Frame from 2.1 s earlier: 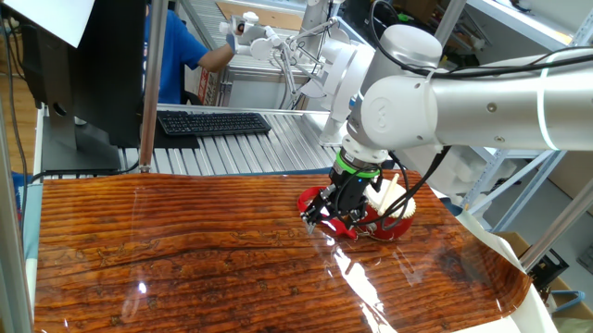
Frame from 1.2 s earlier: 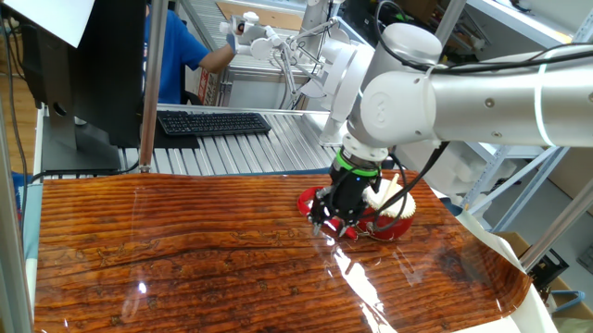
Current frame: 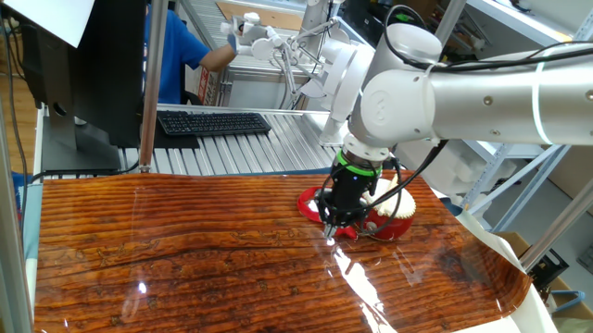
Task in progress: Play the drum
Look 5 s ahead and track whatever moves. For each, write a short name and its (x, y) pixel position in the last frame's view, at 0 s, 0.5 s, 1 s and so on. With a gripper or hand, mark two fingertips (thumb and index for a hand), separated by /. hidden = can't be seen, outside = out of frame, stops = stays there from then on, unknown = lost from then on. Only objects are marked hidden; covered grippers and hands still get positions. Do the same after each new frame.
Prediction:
operator's gloved hand: (234, 23)/(247, 26) (238, 21)/(250, 24) (247, 20)/(259, 22) (253, 19)/(265, 21) (258, 19)/(270, 21) (260, 22)/(271, 24) (260, 23)/(271, 25) (260, 23)/(271, 25) (253, 19)/(265, 20) (241, 11)/(254, 12) (237, 12)/(250, 13)
gripper: (326, 235)/(326, 235) (333, 230)/(333, 230) (351, 213)/(351, 213) (367, 207)/(367, 207) (375, 202)/(375, 202) (377, 209)/(377, 209) (376, 209)/(376, 209) (376, 211)/(376, 211) stops

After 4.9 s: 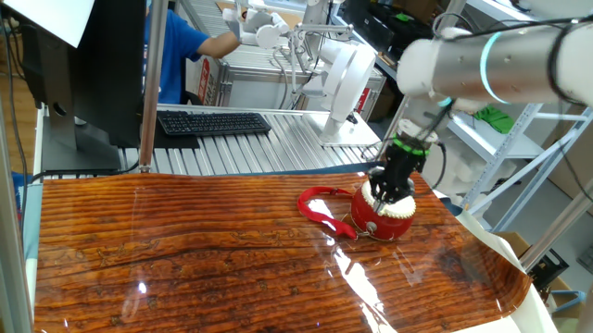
gripper: (375, 212)/(375, 212) (373, 213)/(373, 213) (373, 211)/(373, 211) (374, 210)/(374, 210) (370, 208)/(377, 210) (370, 208)/(377, 210) (370, 208)/(377, 210) (370, 208)/(377, 210) (375, 202)/(382, 205) (375, 198)/(382, 200) (377, 196)/(383, 198)

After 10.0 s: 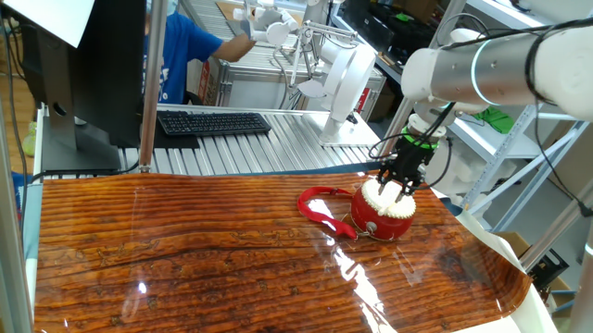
operator's gloved hand: (246, 10)/(259, 11) (246, 10)/(259, 11) (245, 12)/(258, 13) (244, 12)/(257, 13) (243, 11)/(256, 12) (240, 10)/(253, 11) (231, 9)/(245, 8) stops
gripper: (380, 194)/(393, 200) (380, 195)/(393, 202) (379, 198)/(391, 205) (378, 200)/(391, 207) (378, 201)/(391, 208) (379, 202)/(392, 209) (378, 201)/(391, 208) (378, 201)/(391, 208) (383, 203)/(396, 210) (387, 210)/(400, 217) (383, 208)/(395, 215)

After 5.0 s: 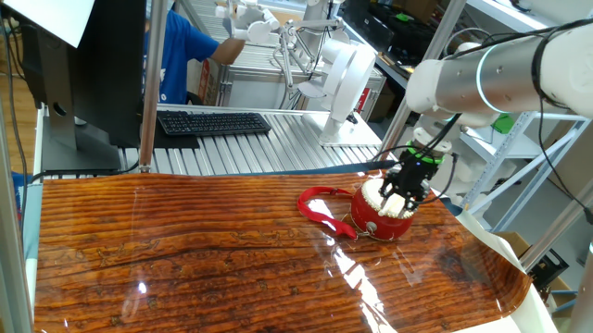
wooden drumstick: (390, 199) (389, 199) (388, 199) (388, 199) (387, 200) (390, 199) (393, 199) (400, 200) (408, 199) stops
gripper: (383, 208)/(396, 215) (380, 209)/(393, 216) (376, 209)/(389, 216) (374, 210)/(387, 217) (377, 212)/(383, 215) (378, 212)/(381, 214) (382, 212)/(386, 214) (390, 214)/(395, 216) (397, 212)/(401, 214) (400, 211)/(405, 213) (401, 214)/(406, 216)

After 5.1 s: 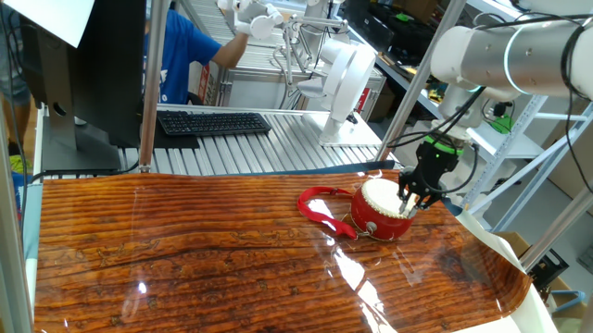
wooden drumstick: (412, 200) (411, 199) (411, 199) (412, 199) (413, 201) (416, 199) (422, 193) (422, 187) (421, 186) (416, 186) (413, 185)
operator's gloved hand: (234, 4)/(248, 3) (233, 4)/(247, 3) (228, 9)/(242, 7) (224, 24)/(236, 22) (221, 37)/(233, 35) (221, 34)/(233, 32) (222, 27)/(234, 25) stops
gripper: (401, 214)/(406, 216) (401, 213)/(405, 215) (401, 213)/(405, 215) (401, 213)/(405, 215) (401, 214)/(405, 217) (405, 211)/(409, 214) (410, 205)/(415, 208) (411, 193)/(415, 195) (409, 196)/(414, 199) (405, 197)/(409, 200) (403, 198)/(407, 200)

